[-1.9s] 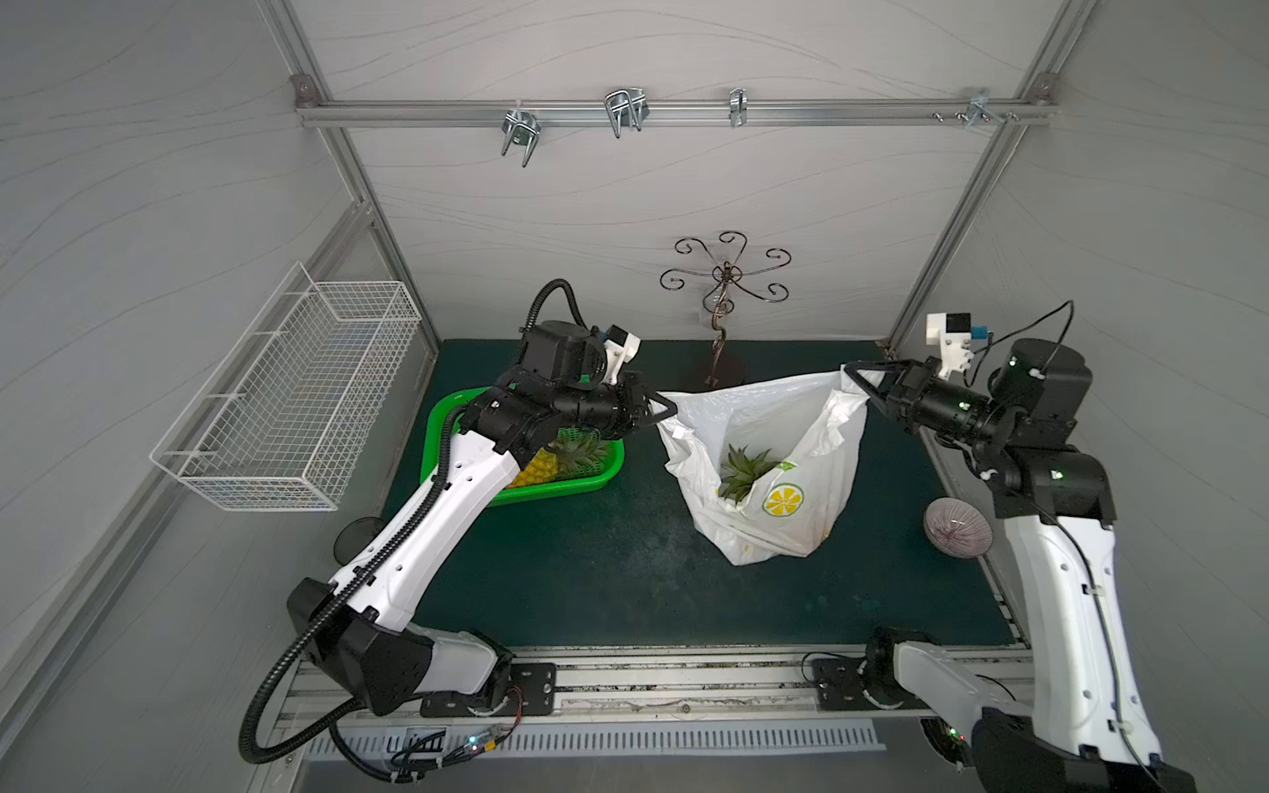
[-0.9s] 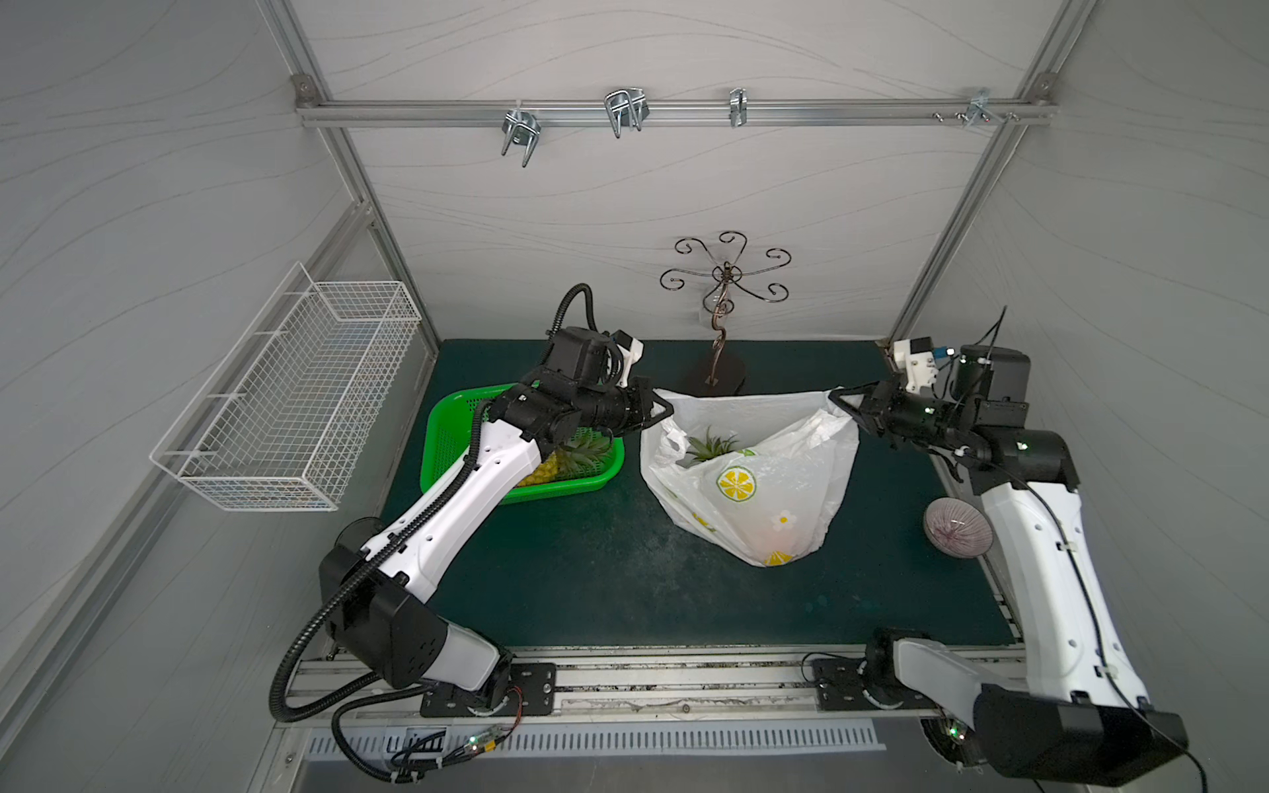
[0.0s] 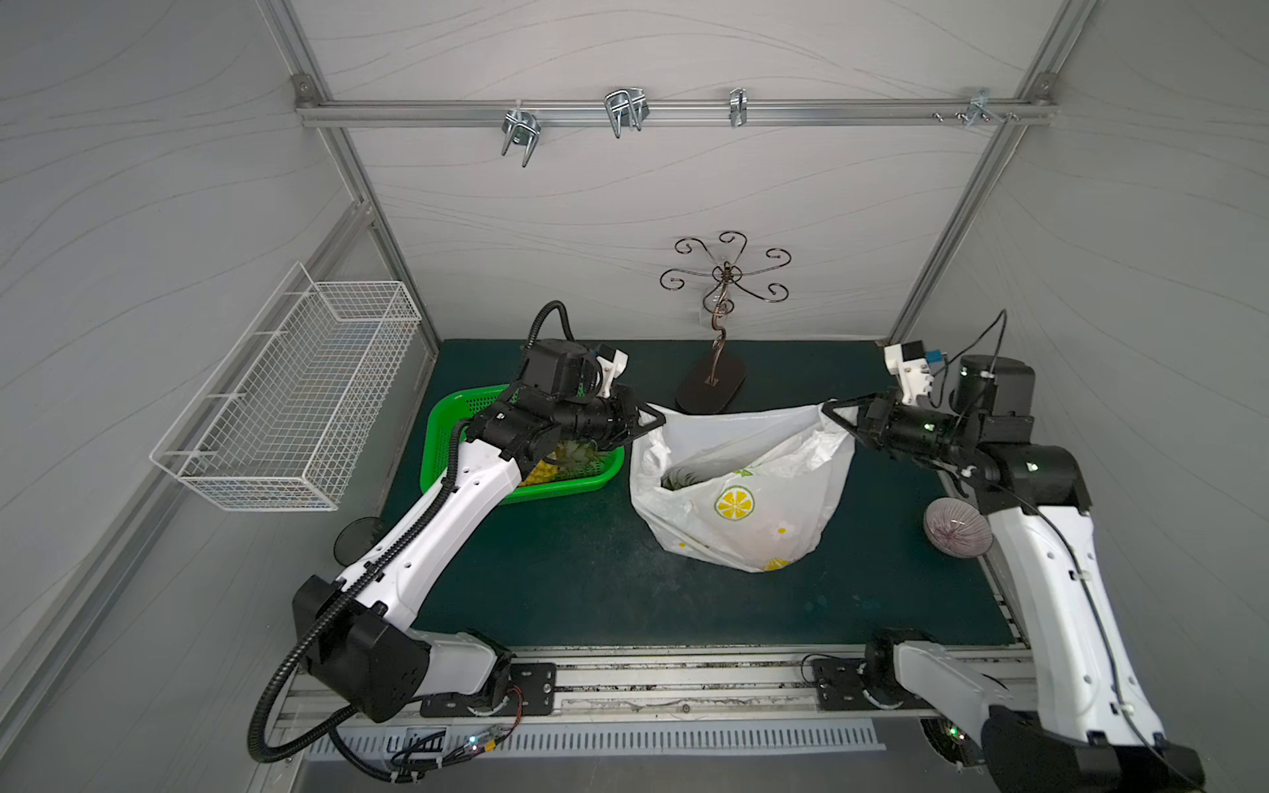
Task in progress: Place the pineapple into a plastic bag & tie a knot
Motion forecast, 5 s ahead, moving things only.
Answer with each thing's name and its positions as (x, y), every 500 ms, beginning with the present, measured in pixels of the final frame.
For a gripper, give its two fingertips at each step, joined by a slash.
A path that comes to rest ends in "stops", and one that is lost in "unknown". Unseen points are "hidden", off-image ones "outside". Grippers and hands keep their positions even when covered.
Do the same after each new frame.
white plastic bag with lemon print: (744, 488) (773, 468) stops
robot's left gripper: (662, 421)/(665, 419) (617, 416)/(655, 404) (512, 384)/(571, 372) (482, 401)/(538, 382) (502, 412)/(555, 404) (554, 413)/(586, 439) (569, 417)/(591, 447) (577, 418)/(596, 448) (578, 428)/(600, 457) (578, 436)/(600, 462) (593, 446)/(598, 452)
robot's right gripper: (824, 408)/(825, 408) (844, 421)/(844, 422) (848, 433)/(849, 433) (852, 438)/(853, 438) (846, 430)/(846, 430) stops

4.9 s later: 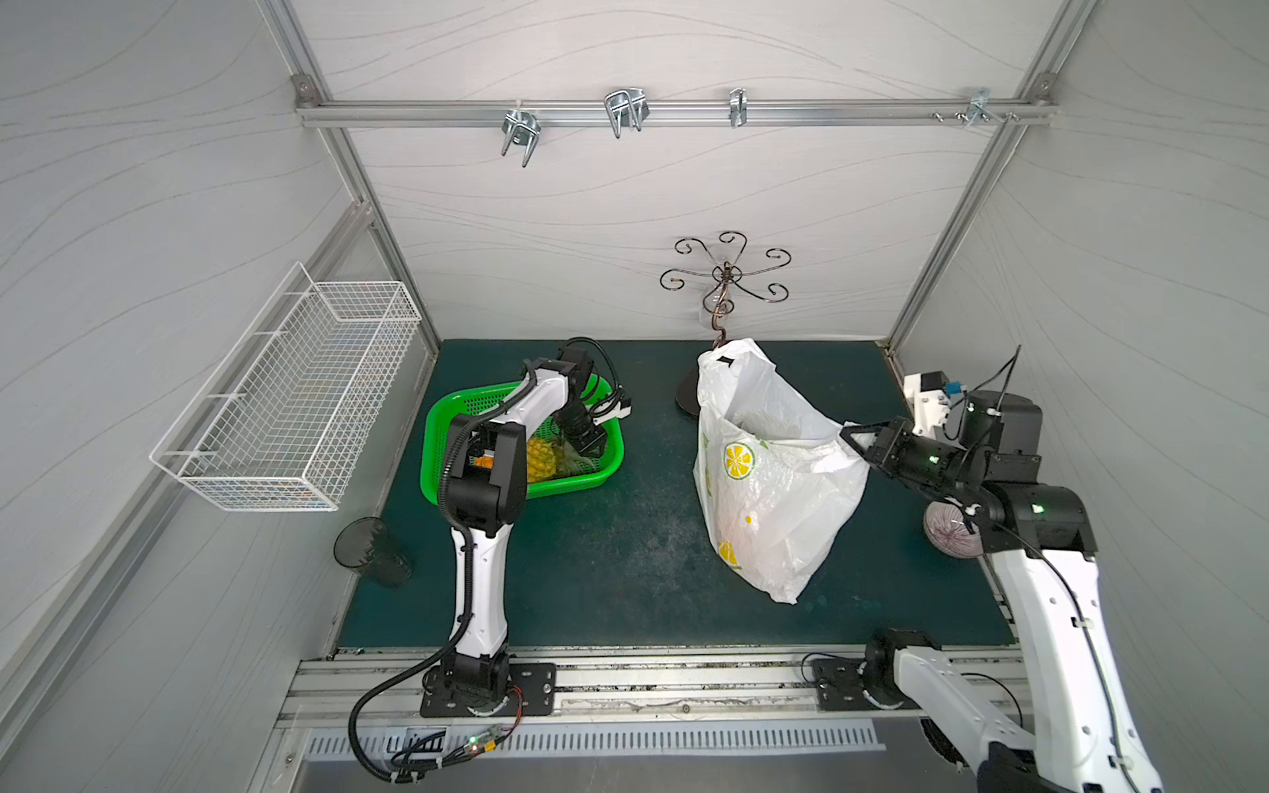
yellow pineapple: (537, 460) (534, 457) (544, 445) (559, 432) (564, 404) (580, 389) (655, 364) (755, 376) (769, 398) (773, 418) (787, 407)
robot's left gripper: (592, 447)/(599, 456) (592, 435)/(594, 437) (584, 388)/(587, 390) (576, 369)/(579, 372) (569, 347)/(573, 349) (576, 329)/(580, 331) (645, 297)/(649, 299) (739, 300)/(744, 301) (757, 330)/(761, 330) (755, 359)/(759, 358) (762, 340)/(765, 338)
robot's right gripper: (842, 432)/(843, 432) (844, 433)/(844, 434) (844, 434)/(844, 434) (845, 434)/(845, 434) (845, 437)/(845, 437) (842, 437)/(842, 437) (827, 435)/(827, 436) (822, 440)/(822, 440) stops

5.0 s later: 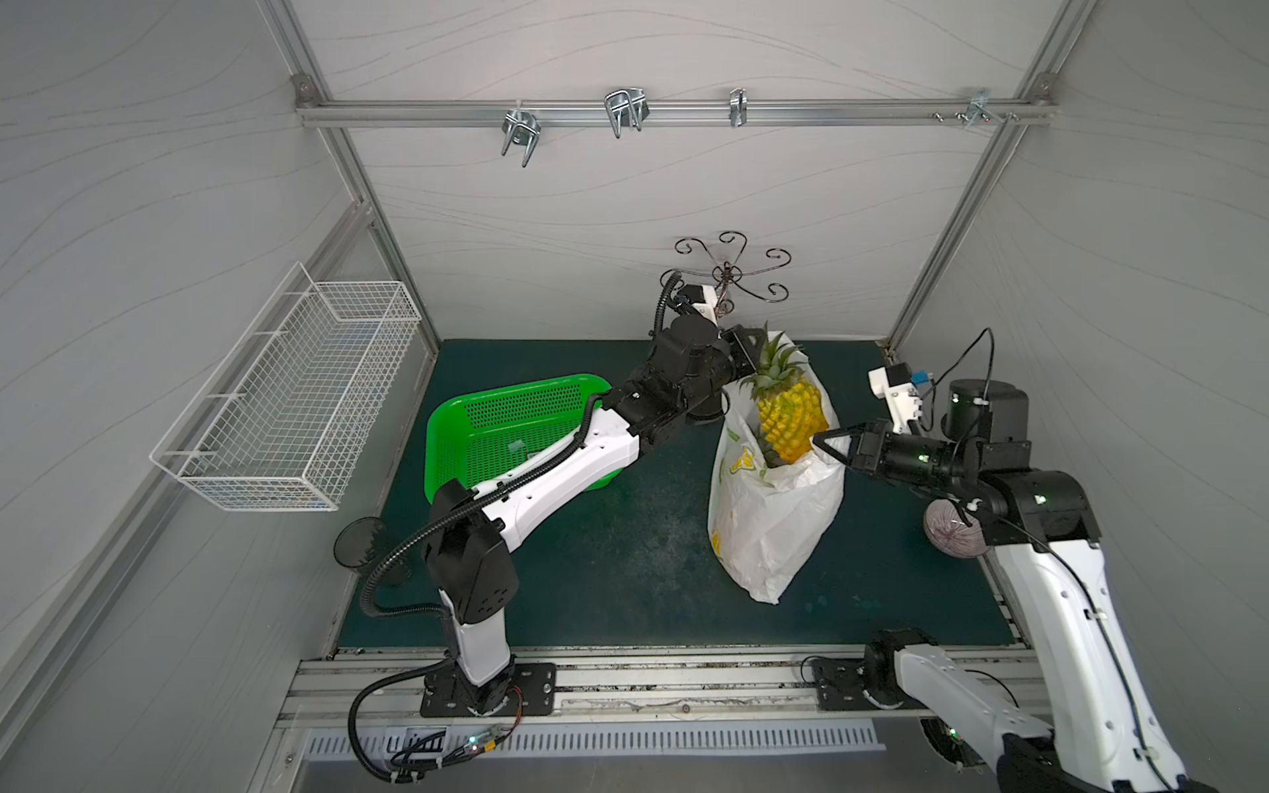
white plastic bag with lemon print: (775, 472) (778, 473) (780, 476) (783, 479) (747, 459) (711, 483) (713, 493) stops
yellow pineapple: (787, 404) (784, 438) (780, 453) (777, 457) (746, 448) (709, 456) hidden (722, 462) stops
robot's left gripper: (761, 335)/(765, 333) (765, 405)/(769, 404) (781, 419)/(803, 419) (788, 424)/(793, 425) (738, 398)/(742, 399) (680, 407)/(684, 406) (703, 419)/(721, 417) (666, 385)/(699, 390) (663, 375)/(693, 388) (656, 386)/(675, 413) (675, 368)/(686, 398)
robot's right gripper: (813, 439)/(814, 440) (815, 437)/(815, 437) (798, 434)/(799, 434) (799, 440)/(800, 441) (734, 379)/(735, 379) (691, 413)/(691, 413) (696, 427)/(697, 427) (696, 429)/(696, 429) (697, 435)/(697, 435) stops

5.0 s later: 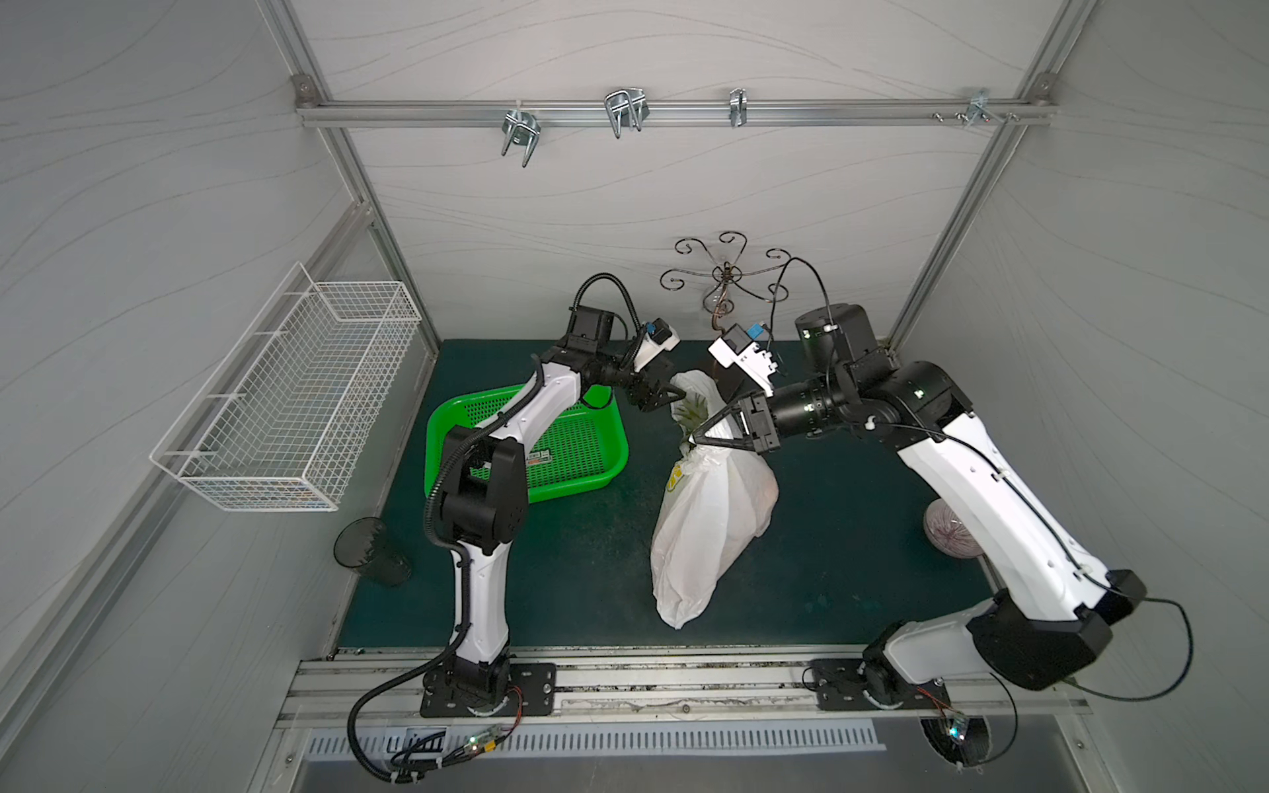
white plastic bag with lemon print: (712, 498) (707, 476) (704, 439) (710, 421) (743, 431) (737, 420) (765, 433) (742, 438) (767, 447) (757, 451) (743, 455)
yellow pineapple: (716, 458) (698, 447) (680, 428) (684, 400) (712, 426) (713, 417) (756, 438) (723, 446) (759, 455) (743, 466) (734, 473)
orange-yellow pineapple: hidden hidden hidden (698, 447) (733, 462) (723, 459) hidden hidden (793, 482) hidden hidden
robot's left gripper: (676, 367)/(687, 396) (700, 379)/(700, 379) (664, 318)/(664, 318) (658, 325)/(658, 324) (652, 368)/(652, 368) (715, 327)/(715, 327) (666, 373)/(666, 373) (693, 322)/(693, 322) (676, 358)/(676, 358) (675, 392)/(675, 392) (689, 401)/(690, 401)
robot's right gripper: (694, 439)/(694, 439) (696, 438)/(696, 438) (780, 438)/(780, 438) (776, 395)/(777, 395) (822, 355)/(822, 356) (824, 373)/(824, 373) (848, 365)/(849, 366) (864, 387)/(864, 388) (855, 374)/(856, 375) (852, 401)/(884, 420) (833, 420)/(878, 427)

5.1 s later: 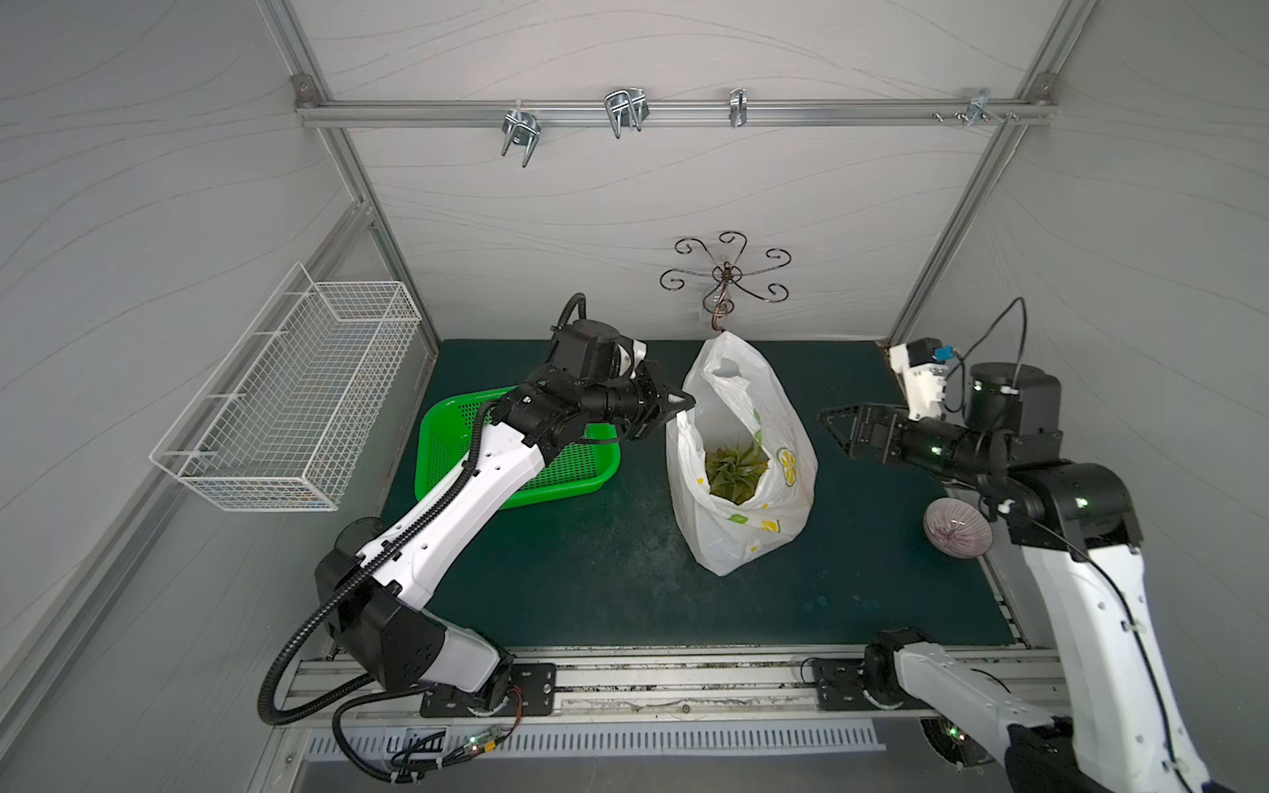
white plastic bag with lemon print: (742, 456) (763, 456) (757, 448) (756, 456) (746, 468) (739, 479) (732, 489) (725, 492) (724, 493) (718, 508) (714, 513)
yellow pineapple: (736, 474) (769, 472) (775, 470) (750, 470) (713, 470) (696, 479) (682, 485) (676, 482) (674, 485) (670, 506) (666, 509)
orange-yellow pineapple: hidden hidden hidden (776, 483) (757, 478) hidden hidden hidden hidden (724, 515) (722, 517)
robot's left gripper: (693, 400)/(693, 400) (714, 389)/(714, 389) (714, 390)/(714, 390) (712, 391)/(712, 391) (632, 392)/(632, 392) (672, 378)/(672, 378) (643, 417)/(653, 414) (592, 437)/(628, 439) (628, 426)/(637, 428) (644, 428)/(644, 429) (641, 441)/(641, 442)
robot's right gripper: (817, 416)/(861, 417) (759, 405)/(797, 381) (808, 388)/(868, 371) (791, 385)/(812, 378) (821, 395)/(822, 395) (839, 407)/(840, 407) (825, 419)/(825, 419) (819, 428)/(820, 428) (819, 435)/(819, 435) (815, 430)/(815, 430) (806, 444)/(830, 420)

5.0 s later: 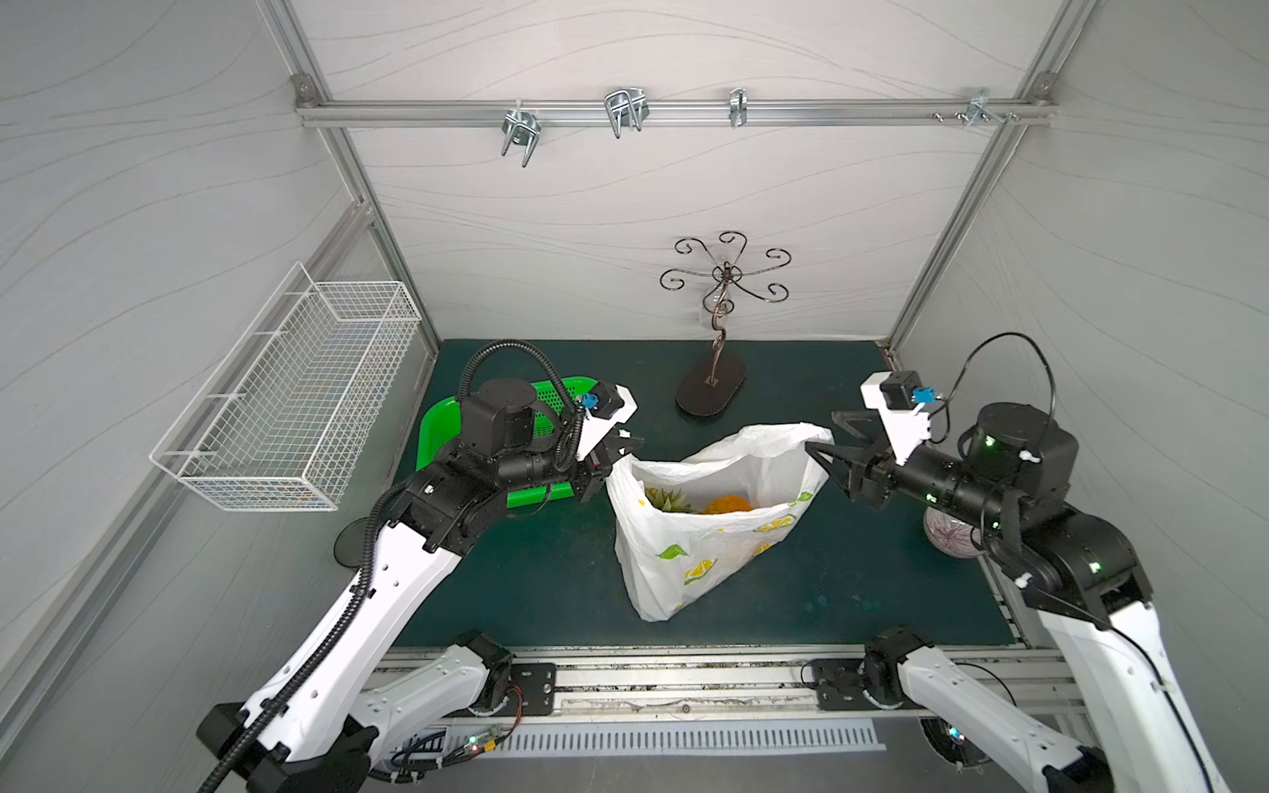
robot's left gripper: (642, 441)/(642, 442) (647, 449)/(647, 449) (647, 447)/(647, 447) (647, 402)/(647, 402) (645, 418)/(645, 419) (652, 427)/(652, 427) (652, 433)/(652, 434) (652, 438)/(652, 439) (654, 442)/(654, 442) (637, 428)/(650, 462) (593, 431)/(626, 487)
robot's right gripper: (805, 445)/(832, 417) (811, 458)/(847, 410) (788, 418)/(788, 417) (803, 385)/(803, 384) (790, 404)/(792, 402) (786, 408)/(816, 367) (829, 411)/(876, 364) (848, 467)/(892, 419) (796, 439)/(803, 418) (807, 448)/(807, 447) (808, 449)/(809, 448)

